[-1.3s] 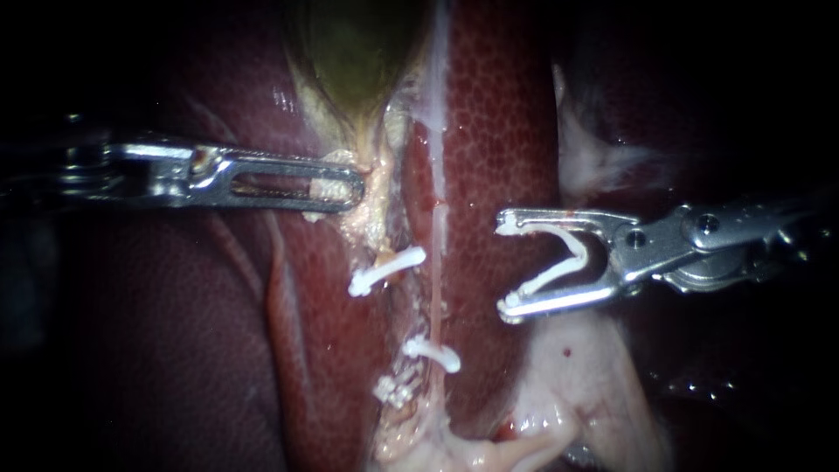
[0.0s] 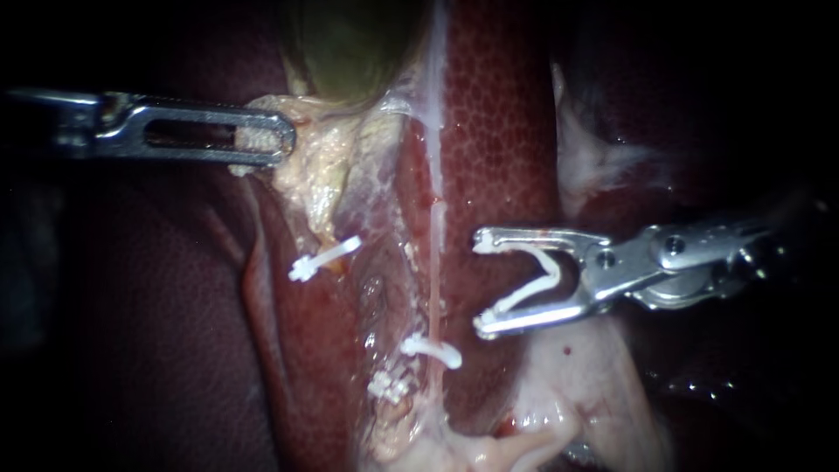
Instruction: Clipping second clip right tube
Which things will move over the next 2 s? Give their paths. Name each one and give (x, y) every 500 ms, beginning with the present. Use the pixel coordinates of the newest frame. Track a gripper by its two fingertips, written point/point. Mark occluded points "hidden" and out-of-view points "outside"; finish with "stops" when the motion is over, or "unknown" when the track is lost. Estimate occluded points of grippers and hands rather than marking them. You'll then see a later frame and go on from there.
white surgical clip: (522, 279) (493, 315) (457, 333) (434, 343) (422, 344)
right gripper: (475, 237)/(476, 328) (456, 282)/(447, 358) (422, 303)/(420, 372) (398, 320)/(395, 379) (383, 334)/(384, 356)

